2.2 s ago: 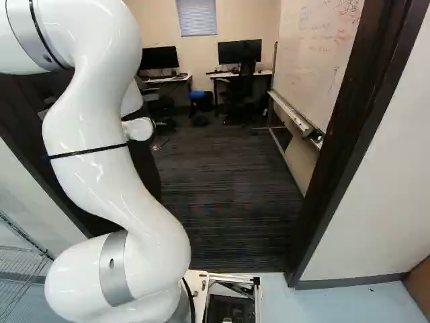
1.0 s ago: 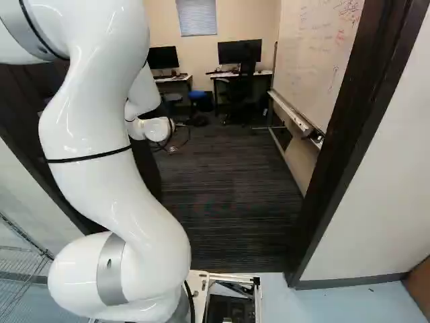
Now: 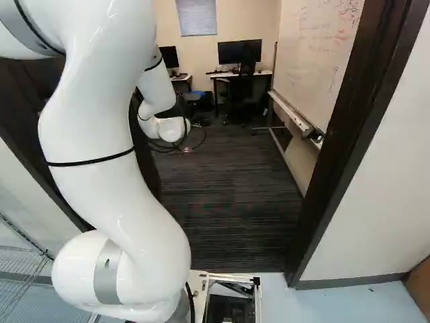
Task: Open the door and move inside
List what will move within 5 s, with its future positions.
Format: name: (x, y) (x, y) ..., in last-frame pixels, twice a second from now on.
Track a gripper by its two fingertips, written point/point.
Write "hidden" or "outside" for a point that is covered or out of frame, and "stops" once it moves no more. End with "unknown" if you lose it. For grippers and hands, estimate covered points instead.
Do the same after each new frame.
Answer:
black robot gripper: (155, 121)/(208, 121) (161, 122)/(215, 122) (161, 122)/(216, 122) (159, 124)/(216, 124) (155, 129)/(217, 128) (150, 137)/(217, 137) (145, 147)/(216, 146) (141, 153)/(216, 153) stops

